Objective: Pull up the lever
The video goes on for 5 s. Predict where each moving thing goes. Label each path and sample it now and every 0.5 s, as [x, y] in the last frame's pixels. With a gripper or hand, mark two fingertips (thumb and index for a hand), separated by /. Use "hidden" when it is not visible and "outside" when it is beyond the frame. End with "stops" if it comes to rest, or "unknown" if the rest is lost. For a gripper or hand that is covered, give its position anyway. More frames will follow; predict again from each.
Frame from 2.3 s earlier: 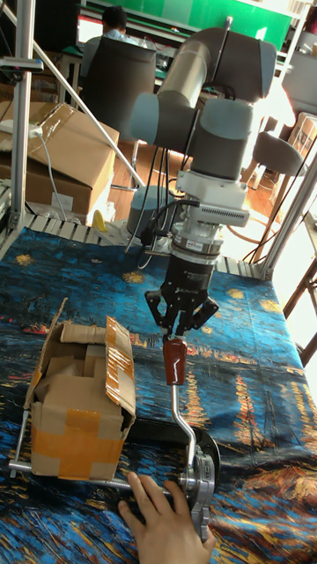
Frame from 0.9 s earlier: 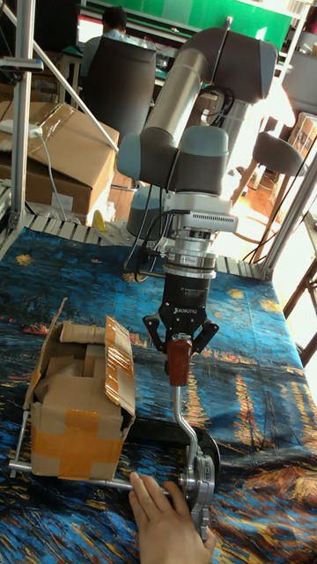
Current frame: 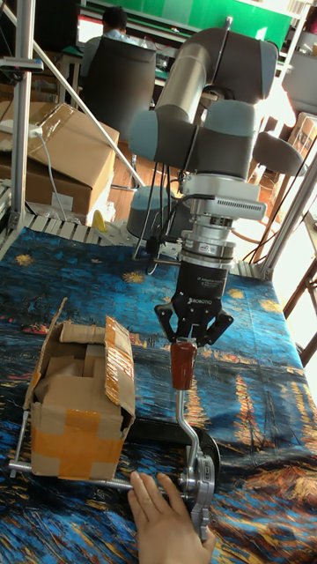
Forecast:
metal lever with red-brown knob: [184, 395] [186, 397] [188, 399] [189, 401] stops
black two-finger gripper: [183, 369]/[188, 370] [185, 376]/[190, 377] [188, 385]/[193, 386] [192, 395]/[196, 396] [192, 399]/[197, 400] [193, 392]/[197, 393] [193, 378]/[198, 378] [195, 372]/[199, 372] [197, 370]/[201, 369] [197, 368]/[200, 367] [190, 367]/[193, 366]

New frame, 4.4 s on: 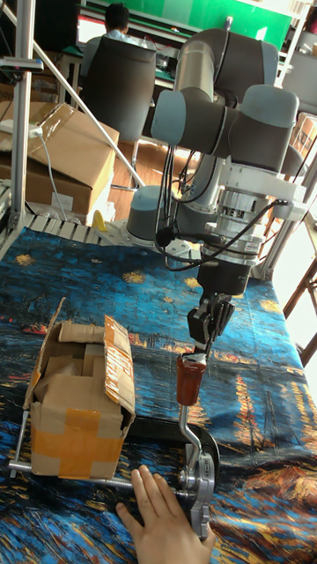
metal lever with red-brown knob: [190, 403] [190, 403] [190, 403] [190, 403] [190, 403] [191, 406] [192, 413] [194, 420] [195, 431] [197, 444] [198, 455]
black two-finger gripper: [199, 369]/[202, 368] [192, 367]/[195, 366] [189, 368]/[192, 367] [189, 370]/[193, 370] [189, 372]/[194, 373] [187, 374]/[192, 375] [187, 388]/[191, 389] [186, 401]/[191, 402] [188, 416]/[193, 417] [190, 431]/[195, 432] [187, 448]/[192, 449]

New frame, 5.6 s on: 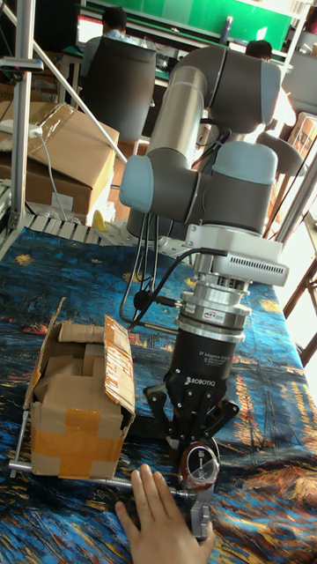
metal lever with red-brown knob: [199, 466] [199, 465] [199, 464] [199, 464] [199, 469] [199, 478] [198, 487] [197, 497] [196, 507] stops
black two-finger gripper: [178, 468]/[183, 469] [184, 450]/[189, 451] [190, 441]/[195, 442] [196, 440]/[201, 441] [197, 446]/[202, 447] [195, 457]/[201, 458] [194, 468]/[199, 469] [192, 475]/[197, 476] [190, 482]/[196, 483] stops
human hand: [210, 523]/[157, 473] [213, 545]/[165, 497] [215, 556]/[173, 513] [217, 557]/[181, 520] [216, 553]/[184, 525] [212, 546]/[183, 528] [208, 538]/[182, 531] [208, 538]/[181, 530] stops

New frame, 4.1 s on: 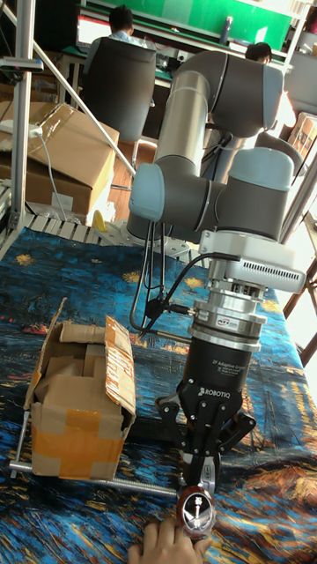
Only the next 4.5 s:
black two-finger gripper: [190, 484]/[195, 485] [190, 484]/[195, 485] [190, 484]/[196, 485] [190, 484]/[196, 485] [190, 484]/[195, 485] [190, 477]/[195, 478] [192, 440]/[197, 441] [193, 403]/[198, 405] [191, 372]/[196, 374] [186, 345]/[191, 346]

